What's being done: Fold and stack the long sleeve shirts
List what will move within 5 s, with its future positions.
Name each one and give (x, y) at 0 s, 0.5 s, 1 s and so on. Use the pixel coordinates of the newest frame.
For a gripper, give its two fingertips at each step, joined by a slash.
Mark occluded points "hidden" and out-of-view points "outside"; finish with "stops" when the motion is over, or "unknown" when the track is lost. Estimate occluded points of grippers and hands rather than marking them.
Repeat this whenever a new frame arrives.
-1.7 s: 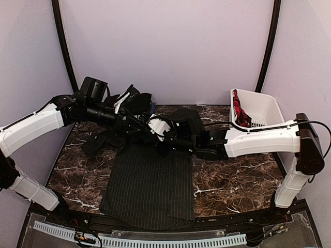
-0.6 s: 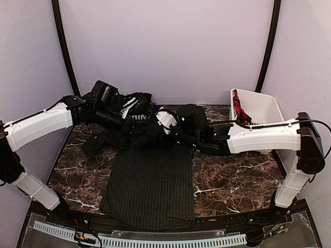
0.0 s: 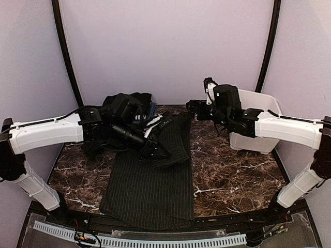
robot's left gripper: (170, 157)/(170, 157) (182, 181)/(182, 181) (171, 176)/(171, 177) (129, 98)/(129, 98) (126, 82)/(126, 82) (111, 95)/(112, 95) (114, 102)/(114, 102) (143, 119)/(143, 119) (162, 141)/(162, 141) (177, 165)/(177, 165) (181, 180)/(181, 180)
robot's right gripper: (186, 105)/(206, 104) (191, 105)/(211, 105) (190, 107)/(210, 107) (179, 116)/(196, 116) (176, 119)/(192, 119) (176, 129)/(186, 130) (165, 126)/(172, 127) (162, 132)/(166, 133) (166, 122)/(172, 124) (180, 108)/(189, 110) (187, 110)/(197, 113)

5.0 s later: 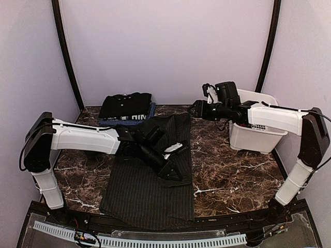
dark pinstriped long sleeve shirt: (148, 173) (148, 173) (148, 173) (148, 173) (151, 175) (153, 176) (157, 178) (161, 179) (162, 177) stops
robot's left gripper: (181, 180)/(181, 180) (178, 186)/(181, 188) (173, 156)/(178, 159) (163, 135)/(167, 135) (149, 139)/(153, 139) (148, 160)/(152, 160) (151, 163)/(156, 163) (146, 132)/(150, 132) (144, 131)/(148, 130) (146, 125)/(151, 125) (144, 114)/(151, 113)
robot's right gripper: (187, 110)/(197, 113) (188, 115)/(198, 117) (186, 121)/(196, 122) (175, 145)/(183, 145) (174, 159)/(181, 159) (180, 162)/(187, 162) (189, 165)/(196, 165) (181, 139)/(189, 140) (177, 134)/(181, 135) (179, 129)/(183, 130) (177, 126)/(184, 128)

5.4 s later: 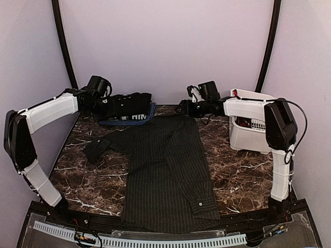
robot's left gripper: (109, 117)/(117, 114) (94, 137)/(102, 134) (96, 142)/(105, 139) (99, 139)/(100, 139) (105, 123)/(105, 123) (129, 104)/(129, 104) (142, 96)/(142, 96) (154, 105)/(154, 105) (148, 107)/(154, 105) (140, 134)/(147, 127) (152, 148)/(159, 141)
robot's right gripper: (175, 111)/(184, 113) (178, 100)/(188, 102) (183, 99)/(193, 101) (184, 102)/(194, 103) (183, 107)/(193, 107) (174, 107)/(182, 106) (166, 114)/(174, 108) (158, 114)/(162, 112) (172, 125)/(172, 125) stops

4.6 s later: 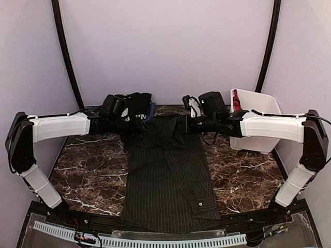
robot's left gripper: (143, 137)/(150, 130) (152, 148)/(159, 142) (158, 145)/(159, 145) (147, 128)/(148, 128) (148, 126)/(148, 126) (153, 110)/(153, 109) (155, 103)/(155, 102) (151, 104)/(151, 104) (152, 106)/(152, 106) stops
robot's right gripper: (174, 127)/(174, 127) (172, 127)/(172, 127) (173, 126)/(173, 126) (179, 128)/(188, 125) (160, 137)/(173, 129) (150, 139)/(171, 131) (144, 116)/(166, 114) (155, 120)/(170, 119) (156, 128)/(173, 126) (161, 136)/(174, 133) (166, 134)/(166, 134)

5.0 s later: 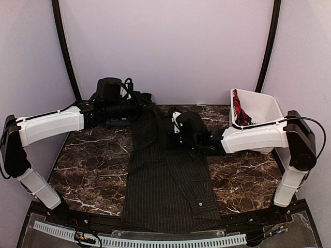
dark pinstriped long sleeve shirt: (169, 174) (170, 177) (170, 177) (170, 175) (170, 173) (170, 171) (177, 165) (185, 160) (187, 162) (187, 166) (187, 174)
robot's left gripper: (154, 106)/(154, 106) (163, 127)/(167, 124) (134, 153)/(142, 149) (117, 196)/(125, 193) (119, 215)/(126, 215) (128, 216)/(129, 216) (141, 211)/(141, 212) (169, 215)/(169, 215) (185, 219)/(186, 219) (190, 216)/(194, 216) (186, 170)/(193, 170)
robot's right gripper: (167, 134)/(167, 134) (184, 117)/(184, 117) (186, 118)/(186, 118) (183, 118)/(183, 118) (182, 116)/(182, 116) (182, 100)/(182, 100) (193, 76)/(193, 76) (214, 70)/(214, 70) (215, 78)/(215, 78) (211, 86)/(211, 86) (209, 112)/(209, 112)

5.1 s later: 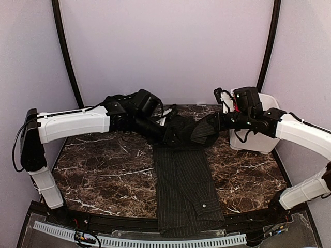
dark pinstriped long sleeve shirt: (187, 176) (186, 178) (186, 178) (187, 178) (187, 177) (187, 176) (187, 176) (185, 171) (182, 167) stops
robot's left gripper: (177, 146)/(183, 145) (154, 124)/(161, 123) (157, 119)/(160, 119) (166, 123)/(167, 123) (162, 114)/(163, 114) (163, 108)/(164, 108) (172, 132)/(173, 132) (166, 126)/(166, 126) (163, 121)/(163, 121) (163, 119)/(165, 117) (155, 114)/(160, 110)
robot's right gripper: (207, 120)/(207, 120) (197, 141)/(197, 141) (193, 152)/(193, 152) (202, 173)/(202, 173) (205, 168)/(205, 168) (204, 164)/(204, 164) (203, 157)/(203, 157) (204, 127)/(204, 127) (192, 115)/(192, 115) (178, 140)/(178, 140) (173, 147)/(173, 147)

